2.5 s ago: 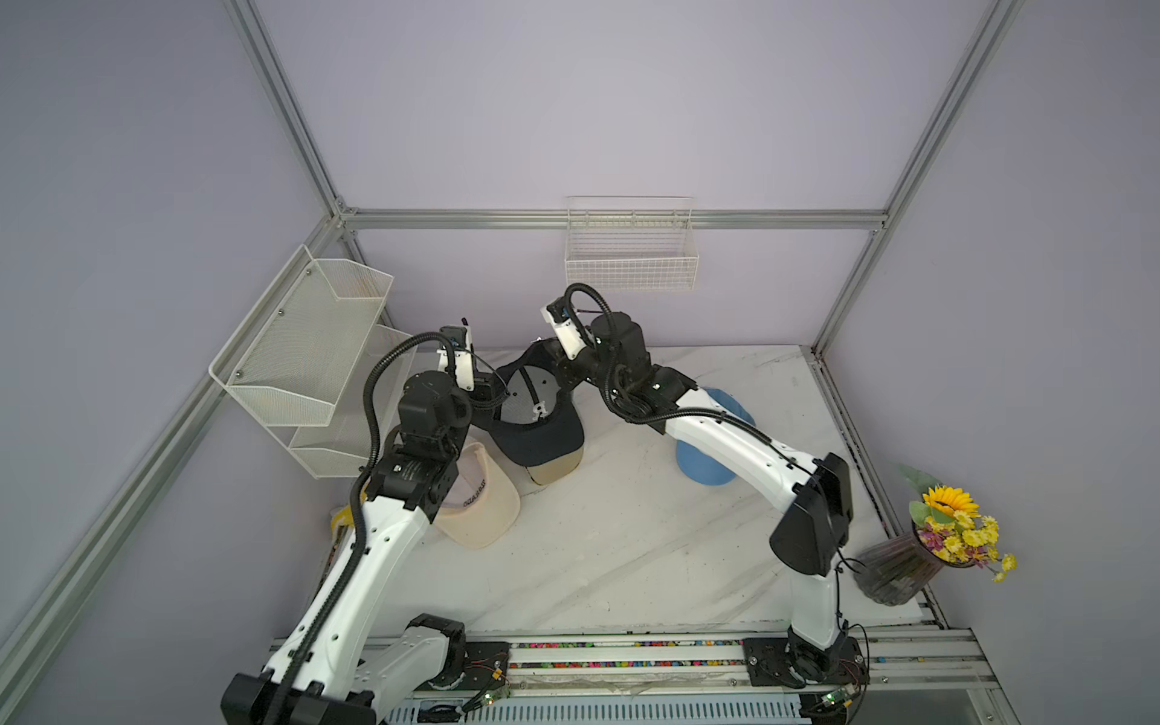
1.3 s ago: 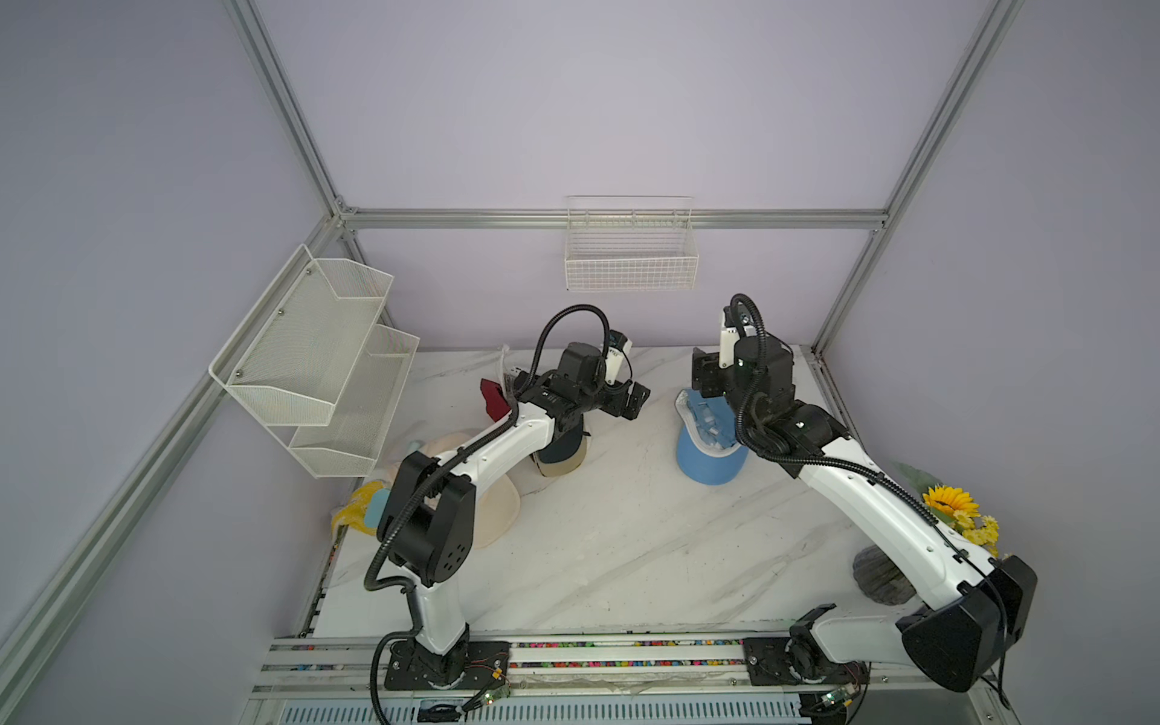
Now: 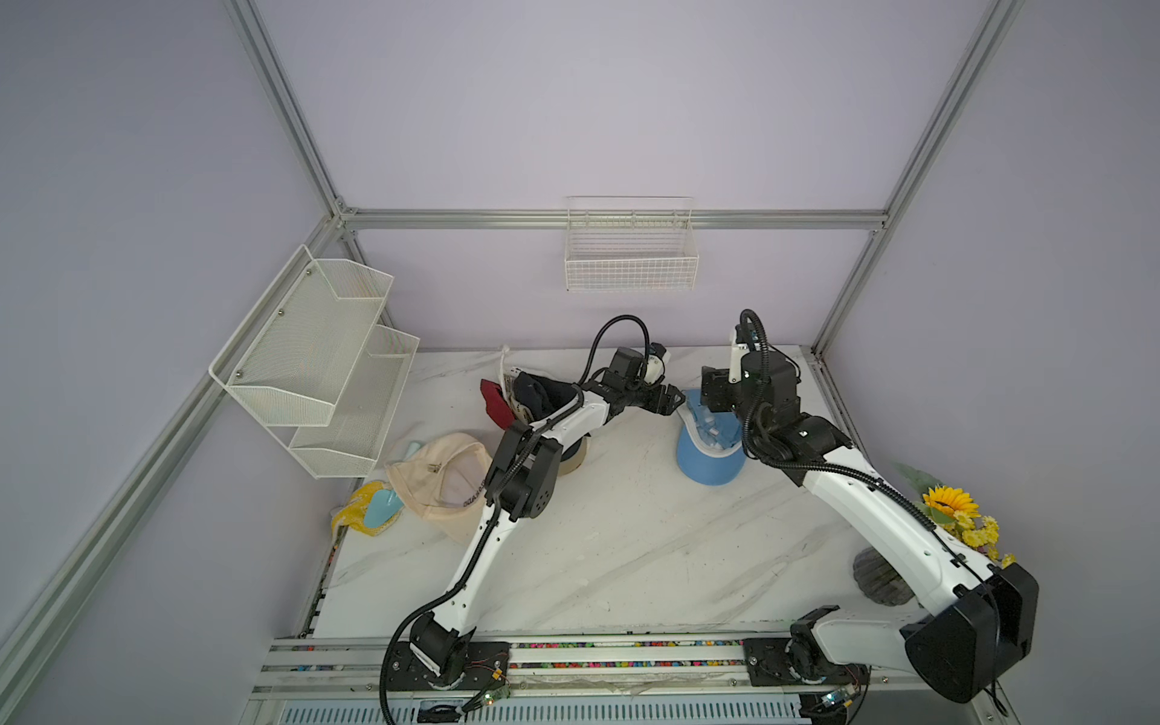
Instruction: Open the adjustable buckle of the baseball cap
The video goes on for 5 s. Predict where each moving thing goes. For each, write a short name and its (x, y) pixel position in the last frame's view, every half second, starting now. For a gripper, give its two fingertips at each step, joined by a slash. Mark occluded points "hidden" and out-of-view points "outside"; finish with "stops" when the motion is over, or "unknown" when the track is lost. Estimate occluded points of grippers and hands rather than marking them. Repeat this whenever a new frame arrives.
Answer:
light blue baseball cap: (712, 435) (712, 435) (687, 442) (655, 450) (623, 459) (617, 459) (610, 459) (604, 459) (602, 456) (600, 453) (606, 443)
robot's left gripper: (662, 390)/(686, 398) (670, 397)/(689, 404) (687, 408)/(687, 408) (651, 382)/(652, 382) (619, 410)/(620, 411) stops
robot's right gripper: (706, 369)/(744, 367) (704, 370)/(741, 368) (705, 375)/(741, 373) (705, 374)/(744, 370) (670, 404)/(697, 395) (631, 443)/(655, 426) (617, 464)/(640, 445) (608, 461)/(630, 443) (616, 471)/(640, 453) (611, 467)/(635, 448) (623, 445)/(644, 434)

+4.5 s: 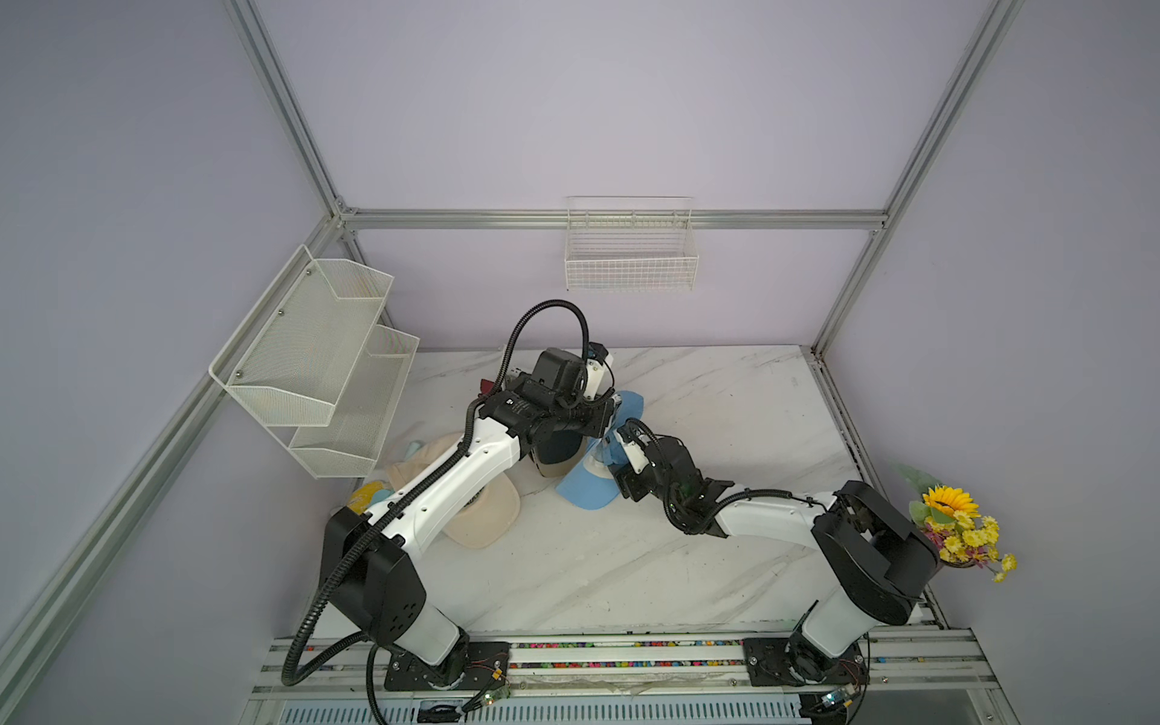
light blue baseball cap: (600, 453) (606, 443) (629, 440) (629, 440) (624, 440) (627, 441) (624, 441) (622, 442) (624, 442) (634, 423) (627, 396)
robot's left gripper: (611, 410)/(612, 410) (613, 407)/(614, 407) (607, 417)/(608, 417) (562, 416)/(606, 429) (576, 402)/(618, 419) (614, 410)/(644, 424) (632, 416)/(656, 428) (640, 422)/(651, 427) (642, 421)/(645, 423) (620, 426)/(621, 427) (606, 432)/(607, 432)
robot's right gripper: (611, 467)/(635, 448) (623, 445)/(644, 434) (654, 408)/(655, 408) (658, 400)/(659, 399) (649, 407)/(650, 406) (649, 407)/(650, 407) (648, 406)/(649, 406) (648, 408)/(649, 407) (651, 406)/(652, 405) (654, 385)/(654, 385) (639, 364)/(639, 364)

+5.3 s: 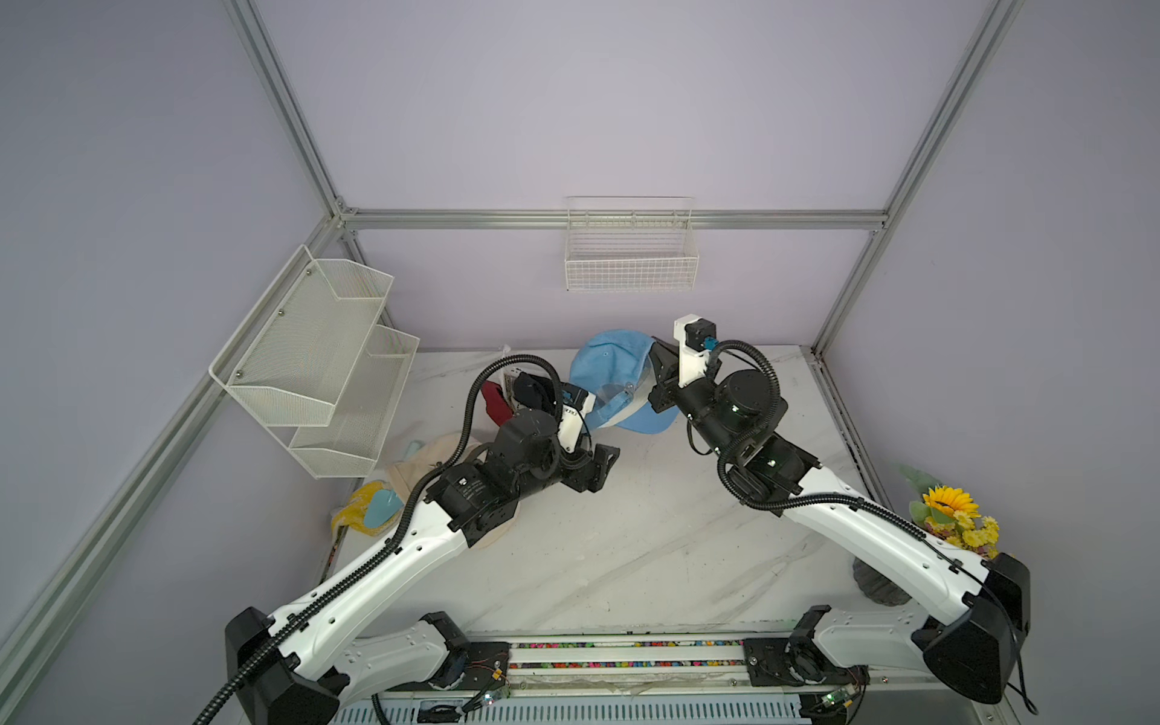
light blue baseball cap: (622, 381) (613, 376) (614, 379) (611, 380) (611, 391) (604, 387) (597, 388) (598, 386) (596, 388) (589, 403) (579, 423)
robot's left gripper: (582, 435)/(618, 452) (599, 421)/(642, 452) (590, 404)/(635, 432) (595, 402)/(637, 429) (586, 389)/(628, 412) (592, 392)/(633, 416) (590, 392)/(628, 411) (597, 396)/(615, 405) (588, 399)/(589, 399) stops
robot's right gripper: (647, 342)/(648, 342) (638, 335)/(639, 334) (636, 338)/(637, 338) (637, 341)/(637, 340) (637, 354)/(637, 354) (631, 346)/(632, 345) (625, 346)/(626, 346) (628, 349)/(629, 349) (628, 350)/(629, 350) (628, 376)/(634, 371) (610, 407)/(629, 388)

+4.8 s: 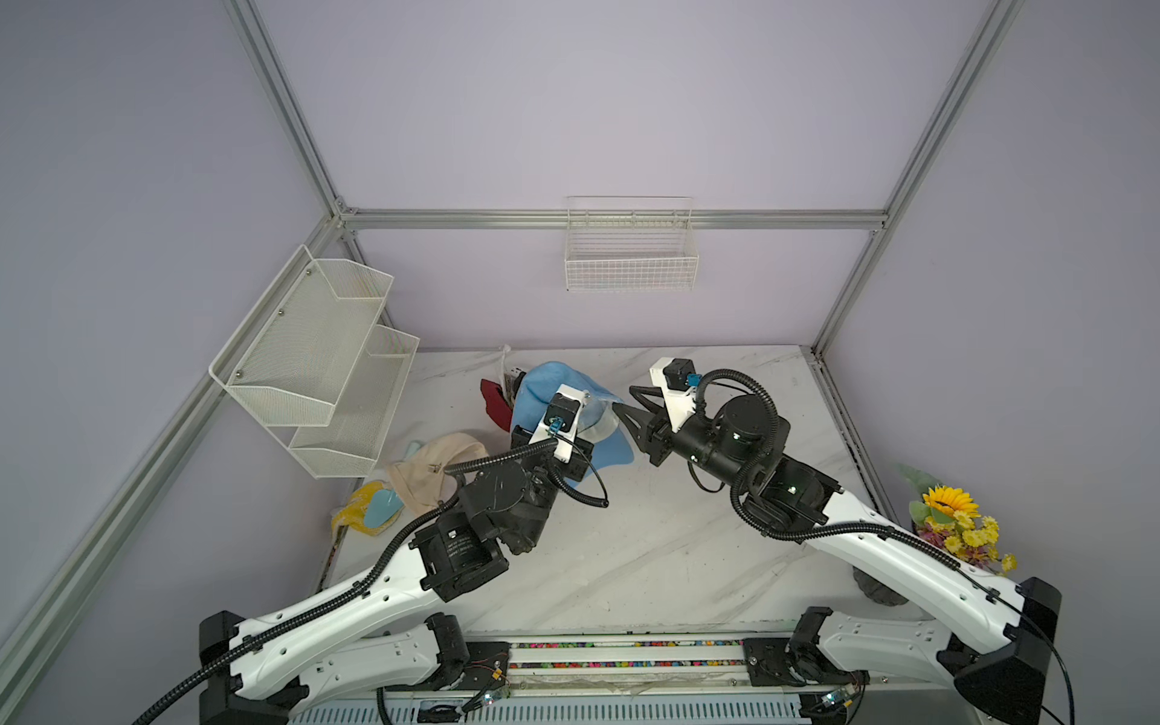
light blue baseball cap: (569, 415) (600, 439) (603, 438) (606, 437) (604, 431) (602, 426) (595, 434) (591, 436) stops
robot's left gripper: (576, 397)/(577, 397) (596, 408)/(597, 409) (604, 414)/(605, 414) (558, 392)/(613, 423) (564, 396)/(617, 427) (577, 394)/(614, 415) (580, 391)/(611, 408) (591, 396)/(596, 399) (580, 395)/(582, 395) stops
robot's right gripper: (613, 406)/(629, 391) (605, 409)/(626, 386) (606, 393)/(606, 392) (606, 389)/(606, 388) (601, 366)/(602, 365) (598, 368)/(599, 368) (592, 383)/(593, 382) (595, 387)/(596, 386) (584, 374)/(584, 374) stops

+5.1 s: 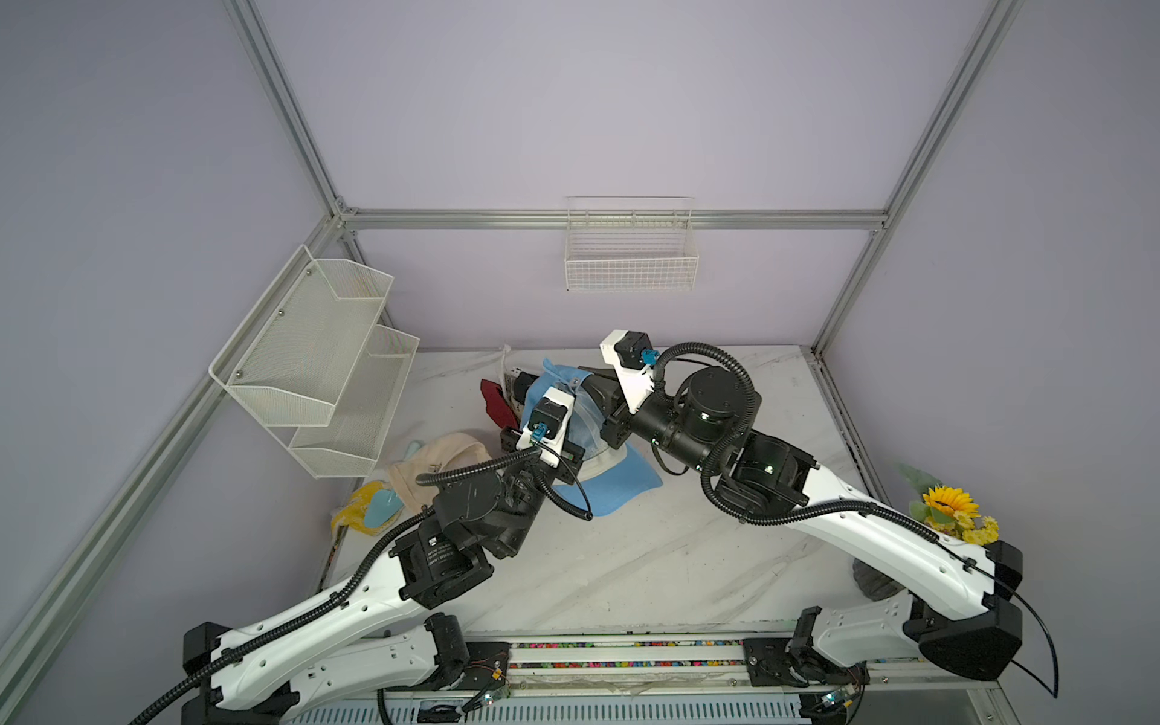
light blue baseball cap: (587, 439) (585, 439) (589, 457) (602, 451) (580, 419) (591, 450) (589, 435) (588, 430) (585, 420) (591, 419) (614, 422)
robot's left gripper: (574, 397)/(575, 397) (564, 396)/(565, 396) (558, 393)/(559, 394) (576, 378)/(578, 379) (571, 365)/(572, 366) (579, 372)/(580, 373) (584, 378)/(585, 379) (576, 380)/(577, 381) (556, 392)/(557, 393) (546, 390)/(548, 391) (557, 373)/(558, 373)
robot's right gripper: (581, 368)/(581, 367) (570, 358)/(571, 358) (580, 376)/(581, 375) (600, 376)/(601, 375) (590, 385)/(606, 372) (577, 387)/(593, 372) (587, 375)/(588, 373) (594, 366)/(595, 365) (597, 351)/(599, 350) (600, 350)/(601, 349) (631, 353)/(632, 352)

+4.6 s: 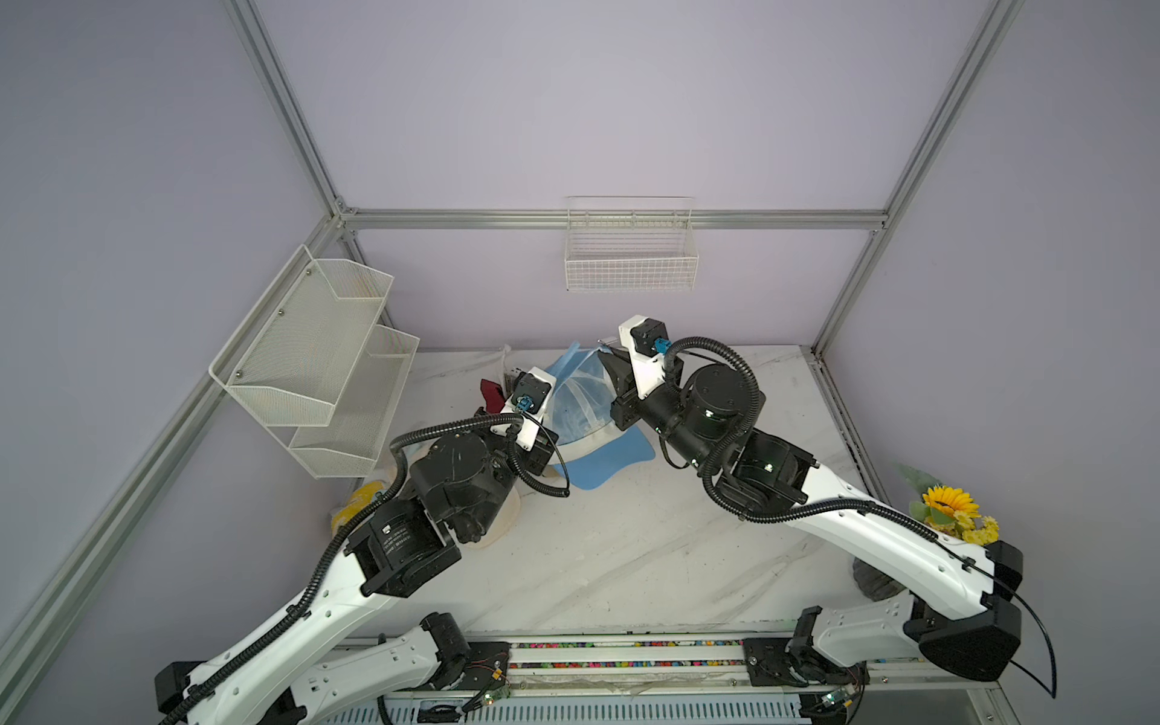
light blue baseball cap: (593, 419) (618, 422) (631, 424) (634, 436) (645, 443) (672, 429) (681, 422) stops
dark navy baseball cap: (551, 419) (551, 419) (551, 419) (551, 419) (551, 419) (551, 419) (552, 419) (557, 422) (565, 425) (579, 427) (598, 423)
khaki baseball cap: (547, 426) (547, 426) (547, 426) (547, 426) (547, 426) (547, 426) (547, 426) (549, 427) (554, 430) (562, 431) (572, 429)
dark red baseball cap: (518, 413) hidden (518, 413) (518, 413) (518, 413) (518, 413) (518, 413) (520, 414) (526, 418) (535, 425) (542, 425)
robot's left gripper: (543, 389)/(545, 390) (565, 369)/(566, 369) (586, 366)/(587, 367) (592, 377)/(593, 377) (604, 372)/(605, 373) (615, 351)/(634, 357) (564, 334)/(606, 347) (525, 382)/(566, 389) (519, 389)/(559, 395) (551, 409)/(570, 410) (605, 396)/(617, 397)
robot's right gripper: (602, 350)/(604, 349) (639, 352)/(640, 352) (655, 358)/(657, 358) (658, 379)/(659, 378) (666, 384)/(667, 384) (695, 361)/(701, 361) (692, 370)/(717, 367) (696, 369)/(722, 366) stops

